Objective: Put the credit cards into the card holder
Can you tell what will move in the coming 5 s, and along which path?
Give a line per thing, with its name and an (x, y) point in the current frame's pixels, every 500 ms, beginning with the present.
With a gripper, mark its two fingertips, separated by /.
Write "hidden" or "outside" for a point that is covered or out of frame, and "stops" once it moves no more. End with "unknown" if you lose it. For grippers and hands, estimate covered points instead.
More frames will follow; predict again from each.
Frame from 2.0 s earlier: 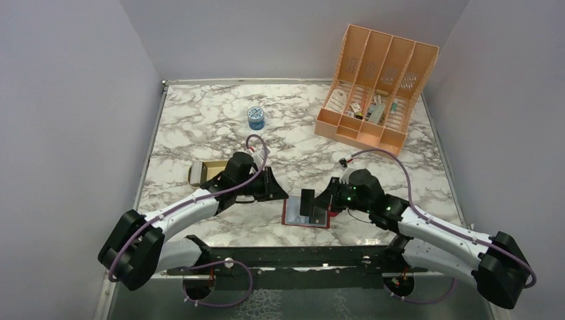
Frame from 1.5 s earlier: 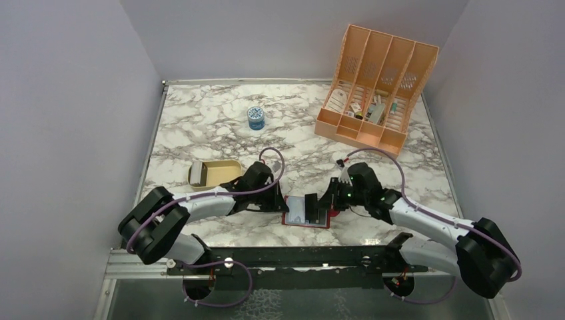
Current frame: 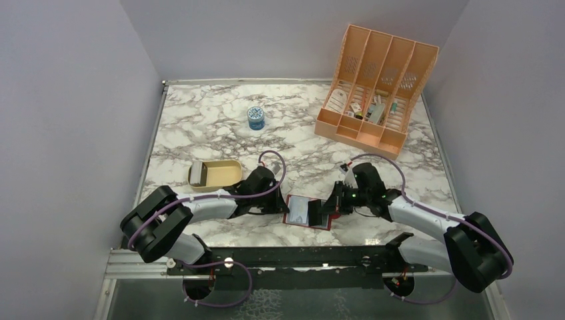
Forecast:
black credit card: (315, 212) (314, 213) (313, 213) (313, 211) (312, 211) (311, 210) (310, 210) (308, 210) (306, 210) (303, 210) (301, 210)
robot's right gripper: (320, 211)/(320, 211) (319, 213)/(320, 213) (318, 213)/(319, 213) (319, 211)/(319, 211) (318, 209)/(318, 209) (317, 208)/(317, 208) (315, 207)/(316, 207) (314, 210)/(314, 210) (311, 210)/(312, 210) stops

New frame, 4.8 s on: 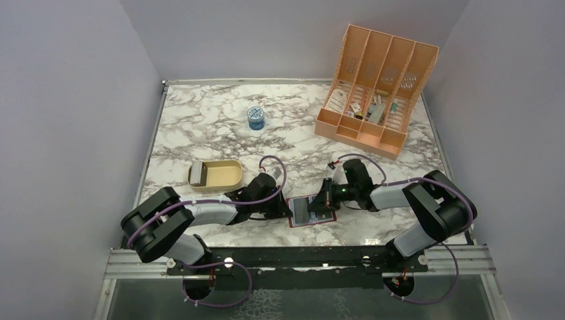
robot's right gripper: (307, 209)/(308, 209) (308, 208)/(308, 208) (311, 207)/(312, 207) (308, 205)/(309, 205) (306, 205)/(307, 205) (306, 196)/(313, 196) (302, 204)/(308, 204) (301, 204)/(305, 205) (302, 202)/(307, 201) (301, 202)/(306, 202) (301, 203)/(302, 203)

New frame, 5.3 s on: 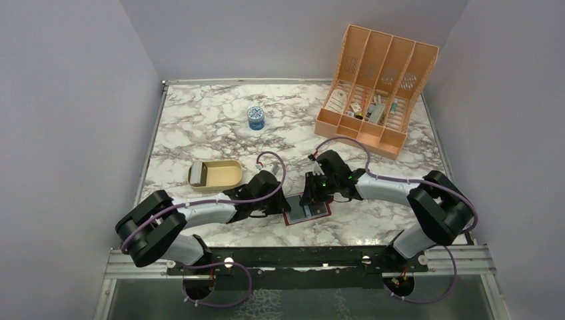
robot's left gripper: (287, 208)/(290, 208) (284, 207)/(284, 207) (287, 208)/(287, 208) (284, 206)/(287, 205) (281, 209)/(289, 208) (284, 209)/(293, 207) (284, 208)/(292, 206) (286, 208)/(294, 205) (287, 207)/(295, 204) (295, 199)/(302, 196) (301, 198)/(309, 195)
robot's right gripper: (300, 203)/(304, 202) (304, 200)/(306, 200) (301, 202)/(303, 202) (306, 198)/(310, 197) (321, 194)/(333, 192) (326, 191)/(342, 188) (329, 195)/(341, 194) (330, 199)/(334, 198) (329, 199)/(332, 199) (327, 199)/(330, 199) (317, 205)/(320, 205)

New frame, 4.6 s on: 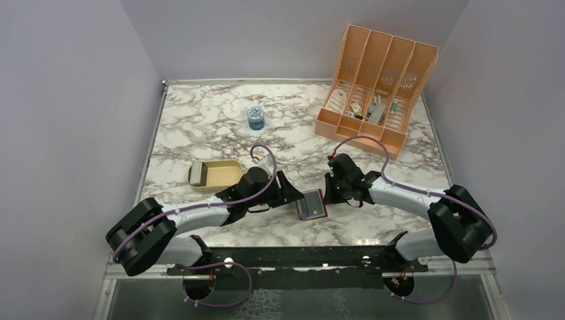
robot's right gripper: (324, 201)/(327, 200) (317, 206)/(321, 205) (321, 202)/(325, 202) (318, 198)/(324, 197) (318, 199)/(325, 198) (314, 202)/(324, 201) (310, 203)/(318, 202) (325, 200)/(329, 200) (318, 202)/(322, 203) (315, 204)/(318, 204) (313, 206)/(316, 206)

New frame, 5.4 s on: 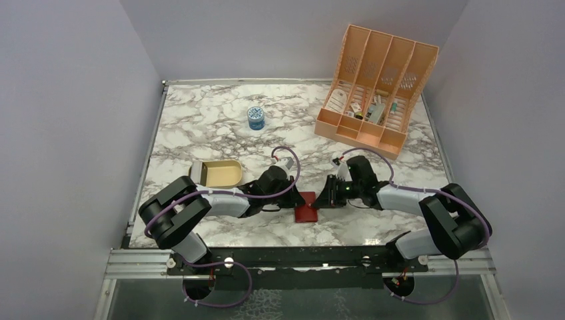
robot's left gripper: (304, 201)/(304, 201) (305, 201)/(305, 201) (305, 201)/(305, 201) (306, 201)/(306, 201) (306, 202)/(306, 202) (306, 202)/(306, 202) (306, 202)/(306, 202) (296, 201)/(300, 201) (285, 185)/(301, 184) (269, 157)/(290, 162) (262, 163)/(283, 168)
robot's right gripper: (313, 205)/(315, 206) (312, 205)/(314, 205) (313, 201)/(316, 202) (312, 203)/(314, 203) (311, 204)/(313, 204) (310, 204)/(312, 204) (310, 205)/(312, 205) (309, 204)/(310, 204) (310, 182)/(327, 182) (337, 162)/(358, 163) (348, 162)/(369, 166)

